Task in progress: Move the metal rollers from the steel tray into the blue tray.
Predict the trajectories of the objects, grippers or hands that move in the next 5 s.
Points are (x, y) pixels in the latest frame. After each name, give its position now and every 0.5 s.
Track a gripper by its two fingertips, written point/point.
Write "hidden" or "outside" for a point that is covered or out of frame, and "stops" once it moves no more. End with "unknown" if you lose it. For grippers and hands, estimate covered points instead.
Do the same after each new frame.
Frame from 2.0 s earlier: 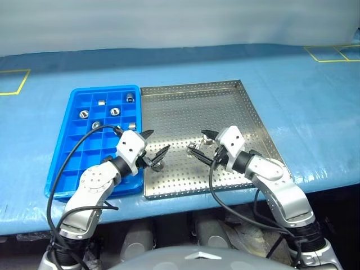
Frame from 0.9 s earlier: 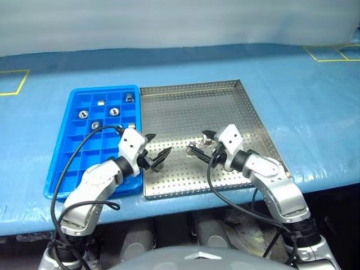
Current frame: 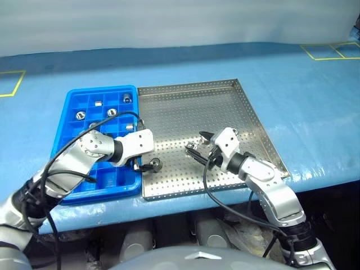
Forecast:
metal roller: (156, 165) (152, 165) (152, 165) (148, 150) (119, 130) (84, 134) (81, 137) (83, 140) hidden (68, 150) (54, 161)
metal roller: (191, 148) (188, 148) (187, 148) (186, 148) (190, 149) (197, 150) (198, 150) (198, 150) (197, 150) (188, 149) (176, 150)
metal roller: (206, 138) (203, 138) (203, 137) (202, 137) (200, 137) hidden hidden hidden hidden (201, 137) (190, 135)
metal roller: (232, 134) hidden hidden hidden hidden (239, 137) (240, 137) (240, 137) (239, 137) (228, 132) (213, 128)
metal roller: hidden hidden hidden hidden hidden (234, 167) (234, 167) (235, 168) (234, 167) (227, 162) (215, 156)
left gripper: (147, 153)/(159, 166) (148, 157)/(154, 172) (150, 158)/(154, 172) (147, 144)/(152, 155) (117, 125)/(127, 132) (79, 130)/(91, 134) (74, 133)/(91, 136) (73, 134)/(99, 137) (117, 110)/(142, 121) (168, 125)/(184, 142) (179, 138)/(194, 153)
right gripper: (199, 133)/(184, 147) (200, 130)/(186, 145) (200, 129)/(186, 144) (200, 129)/(187, 144) (198, 128)/(184, 144) (193, 126)/(180, 142) (193, 125)/(180, 141) (193, 124)/(180, 140) (204, 125)/(189, 139) (224, 124)/(207, 137) (231, 124)/(214, 137)

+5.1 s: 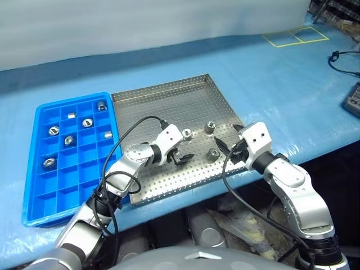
metal roller: (50, 164) (47, 166) (47, 166) (52, 163) (73, 147) (85, 138) (85, 138) hidden hidden (46, 168) (44, 170)
metal roller: (173, 150) (170, 149) (169, 147) (153, 141) (92, 153) (67, 166) (70, 170) hidden hidden (46, 210) (44, 211)
metal roller: (210, 127) (208, 127) (208, 127) (212, 128) (232, 134) (243, 138) (243, 138) (237, 136) (221, 131) (208, 127) (206, 127)
metal roller: (213, 155) (211, 155) (211, 155) (214, 156) (229, 164) (238, 169) (238, 169) (233, 166) (221, 160) (211, 155) (210, 154)
left gripper: (179, 141)/(195, 155) (174, 141)/(187, 151) (170, 141)/(179, 148) (152, 138)/(161, 144) (89, 151)/(102, 155) (61, 162)/(77, 165) (78, 151)/(98, 157) (118, 130)/(139, 141) (156, 130)/(173, 142) (186, 129)/(199, 142) (183, 129)/(192, 136)
right gripper: (232, 124)/(214, 137) (232, 122)/(213, 135) (231, 120)/(212, 133) (223, 121)/(206, 135) (203, 123)/(189, 138) (194, 123)/(181, 140) (196, 122)/(183, 138) (205, 123)/(191, 137) (218, 124)/(202, 137) (229, 125)/(210, 137) (229, 124)/(210, 136)

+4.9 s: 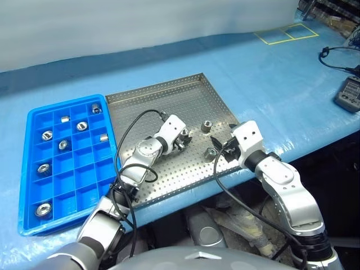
metal roller: (44, 170) (44, 170) (44, 170) (46, 169) hidden (83, 142) (80, 144) (77, 146) (74, 148) (75, 147) (80, 143)
metal roller: (44, 211) (44, 211) (44, 211) (53, 201) (65, 187) hidden hidden hidden (67, 186) (68, 184) hidden
metal roller: (184, 134) (184, 133) (182, 131) (121, 123) (81, 139) (93, 154) (93, 160) (91, 164) (89, 168) (90, 167) hidden
metal roller: (206, 127) (206, 127) (206, 127) (217, 129) (234, 134) (241, 137) (240, 137) (238, 136) (236, 134) (199, 121) (163, 109)
metal roller: (210, 154) (210, 154) (209, 154) (218, 158) (230, 164) (236, 168) (234, 166) (232, 164) (231, 163) (231, 163) hidden
metal roller: hidden hidden hidden hidden hidden (274, 171) (270, 169) (266, 167) (263, 165) (265, 166) (271, 169)
left gripper: (182, 129)/(192, 137) (184, 129)/(192, 136) (182, 127)/(190, 134) (120, 118)/(131, 124) (78, 136)/(92, 141) (89, 150)/(103, 155) (117, 146)/(132, 154) (149, 139)/(166, 153) (175, 134)/(193, 152) (156, 136)/(174, 153) (122, 130)/(143, 143)
right gripper: (229, 124)/(210, 136) (228, 124)/(210, 136) (224, 123)/(206, 136) (209, 126)/(193, 140) (200, 126)/(186, 142) (198, 126)/(184, 141) (210, 126)/(195, 139) (223, 126)/(209, 135) (232, 128)/(219, 132) (197, 114)/(185, 122) (160, 102)/(151, 114)

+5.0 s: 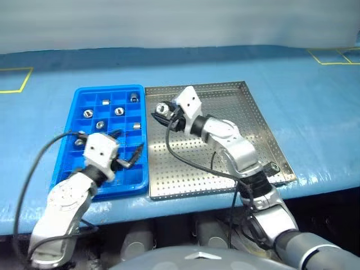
metal roller: (80, 143) (94, 135) (97, 133) (97, 133) (97, 133) (78, 145) (66, 152) (67, 152) (69, 151) (70, 150) (71, 149)
metal roller: hidden (85, 169) hidden hidden hidden (70, 181) (61, 190) (62, 189) (63, 188) (65, 187) (65, 185)
metal roller: hidden (106, 156) (109, 154) (109, 154) (109, 154) hidden (82, 171) (83, 171) (84, 170) (86, 169) (87, 168)
metal roller: (163, 109) (133, 119) (131, 128) (132, 127) (128, 134) (111, 143) (102, 147) (102, 147) (103, 146) (105, 146) (107, 145)
metal roller: hidden (249, 173) (250, 174) (250, 174) (250, 174) (235, 166) (226, 161) (227, 160) (231, 159) (234, 161) (235, 162)
metal roller: (271, 169) (282, 181) (284, 183) (284, 183) (284, 183) (268, 170) hidden hidden hidden hidden hidden
left gripper: (122, 130)/(143, 143) (85, 149)/(113, 160) (96, 146)/(124, 156) (105, 142)/(131, 154) (117, 136)/(142, 151) (153, 116)/(173, 132) (164, 119)/(183, 136) (163, 121)/(182, 138) (163, 122)/(181, 139) (159, 120)/(177, 137) (158, 121)/(177, 137)
right gripper: (160, 102)/(151, 114) (131, 114)/(124, 126) (129, 122)/(123, 135) (131, 113)/(124, 128) (131, 101)/(118, 123) (235, 123)/(215, 137) (237, 145)/(217, 157) (234, 147)/(219, 156) (232, 147)/(223, 153) (229, 144)/(224, 148) (240, 148)/(231, 157)

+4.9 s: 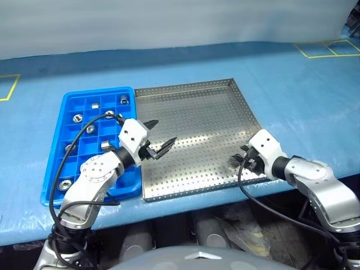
metal roller: (71, 149) (72, 148) (73, 148) (74, 147) (74, 147) (75, 146) (84, 141) (95, 135) (96, 134) (96, 134) (78, 145)
metal roller: (65, 186) (66, 184) (67, 184) (68, 183) (68, 183) (70, 182) (77, 176) (85, 169) (86, 167) hidden (67, 184)
metal roller: (87, 168) (88, 167) hidden hidden hidden hidden hidden (108, 155) (108, 154) (108, 154) hidden
metal roller: (106, 145) (107, 145) (108, 144) (109, 144) (109, 144) (110, 143) (118, 140) (127, 136) (128, 135) (128, 136) (112, 142)
metal roller: (235, 161) (236, 162) (238, 163) (238, 164) (238, 165) (228, 163) (174, 146) (138, 143) (141, 148) (145, 152) hidden
metal roller: hidden hidden hidden hidden hidden hidden hidden (283, 181) (282, 181) hidden (263, 167)
left gripper: (159, 120)/(177, 137) (157, 122)/(175, 138) (157, 122)/(175, 138) (157, 122)/(175, 138) (157, 121)/(176, 138) (148, 123)/(168, 139) (101, 135)/(126, 148) (66, 154)/(95, 165) (76, 151)/(104, 161) (109, 135)/(133, 149) (156, 124)/(175, 142)
right gripper: (240, 147)/(231, 156) (238, 152)/(229, 161) (237, 154)/(231, 161) (238, 155)/(231, 162) (240, 155)/(230, 165) (227, 156)/(221, 165) (173, 138)/(168, 151) (136, 135)/(131, 151) (139, 138)/(132, 157) (181, 117)/(169, 134) (248, 133)/(233, 145)

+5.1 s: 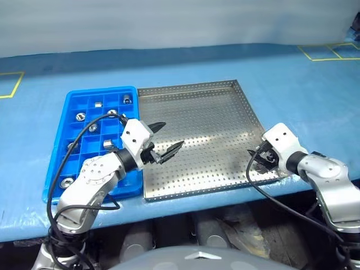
metal roller: (74, 148) (73, 148) (74, 147) (76, 147) (77, 146) (74, 146) (83, 141) (99, 133) (100, 132) (95, 134) (88, 137)
metal roller: (67, 184) (67, 184) (68, 184) (69, 183) (70, 182) (67, 183) (76, 177) (88, 166) (89, 165) hidden hidden
metal roller: hidden hidden hidden (91, 164) (92, 164) hidden (97, 160) (110, 152) (110, 151) hidden hidden
metal roller: (108, 144) (108, 144) (109, 144) (110, 143) (111, 143) hidden (117, 140) (130, 134) (130, 134) hidden hidden
metal roller: (263, 167) (263, 167) (264, 168) (267, 169) (269, 170) (246, 140) (176, 137) (124, 157) (119, 157) (120, 163) (121, 168)
left gripper: (166, 123)/(184, 141) (164, 125)/(182, 142) (161, 127)/(179, 143) (160, 128)/(178, 144) (159, 128)/(177, 144) (145, 120)/(165, 134) (81, 131)/(109, 144) (60, 162)/(90, 172) (69, 165)/(98, 174) (97, 140)/(124, 152) (132, 111)/(154, 126)
right gripper: (262, 138)/(247, 150) (265, 147)/(251, 158) (265, 155)/(254, 165) (265, 160)/(256, 169) (265, 161)/(257, 170) (242, 132)/(233, 138) (171, 127)/(164, 139) (119, 147)/(117, 164) (114, 148)/(111, 163) (159, 128)/(148, 143) (214, 101)/(195, 116)

